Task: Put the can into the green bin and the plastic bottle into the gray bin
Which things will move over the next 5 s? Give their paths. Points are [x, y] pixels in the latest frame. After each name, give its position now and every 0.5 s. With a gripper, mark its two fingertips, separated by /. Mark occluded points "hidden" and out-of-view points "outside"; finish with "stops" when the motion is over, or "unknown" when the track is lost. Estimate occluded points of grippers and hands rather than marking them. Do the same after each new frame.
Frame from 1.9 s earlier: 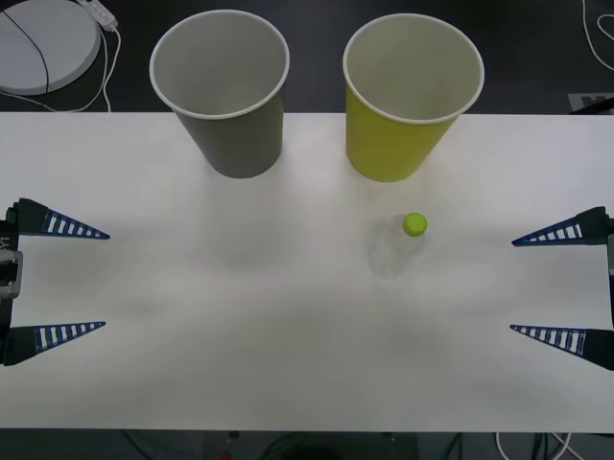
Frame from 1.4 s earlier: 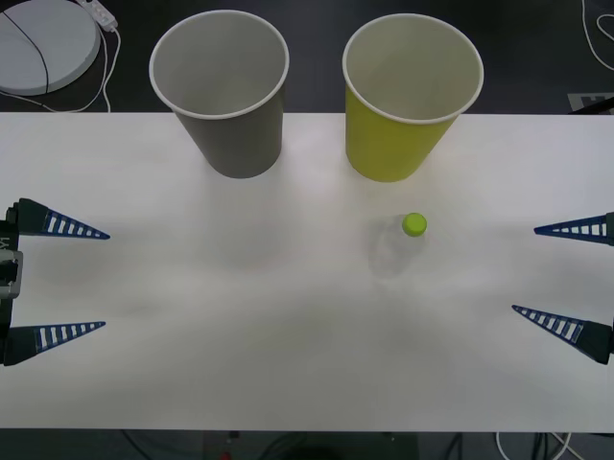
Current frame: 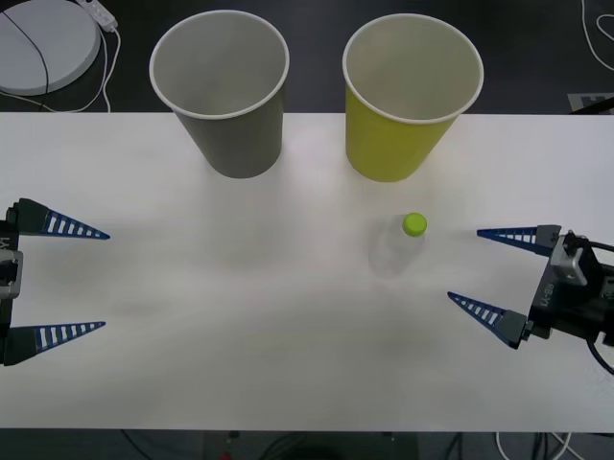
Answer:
clear plastic bottle with green cap: [398, 245] [398, 245] [398, 245] [398, 245] [399, 246] [406, 247] [419, 245] [444, 236] [473, 222] [491, 190] [508, 158]
robot's right gripper: [451, 295]/[477, 237] [424, 285]/[449, 230] [397, 277]/[421, 222] [374, 268]/[401, 214] [374, 257]/[391, 224] [382, 244]/[385, 237] [396, 238]/[400, 231] [421, 228]/[425, 221] [452, 211]/[456, 205] [478, 170]/[482, 163] [484, 142]/[488, 134]

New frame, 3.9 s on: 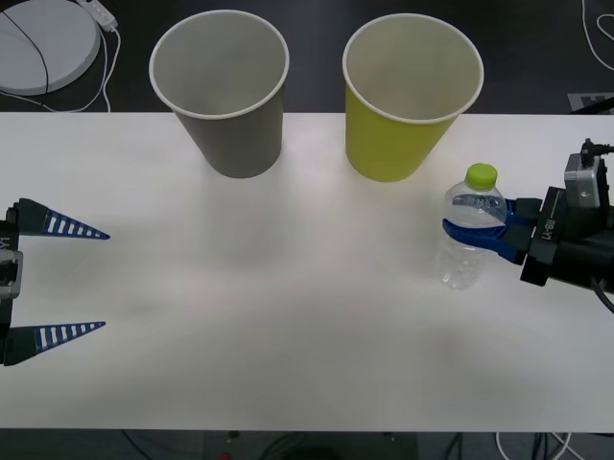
clear plastic bottle with green cap: [471, 226] [489, 194] [506, 162] [513, 128] [478, 89] [443, 50] [400, 21] [343, 5] [297, 0] [259, 6] [233, 16]
robot's right gripper: [447, 215]/[451, 208] [477, 175]/[480, 169] [483, 145]/[487, 138] [485, 113]/[490, 105] [488, 72]/[493, 64] [425, 29]/[430, 22] outside outside outside outside outside

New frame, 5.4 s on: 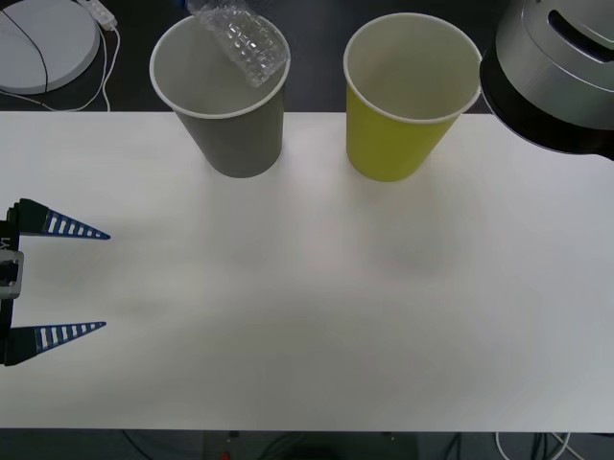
clear plastic bottle with green cap: [226, 20] [218, 86] [222, 92] stops
robot's right gripper: [184, 1]/outside [163, 14]/outside [170, 14]/outside [199, 15]/outside [244, 25]/outside [323, 56]/[346, 3] [411, 109]/[414, 39] [477, 167]/[472, 86] [526, 230]/[523, 139] [531, 307]/[527, 212] [531, 346]/[526, 251]

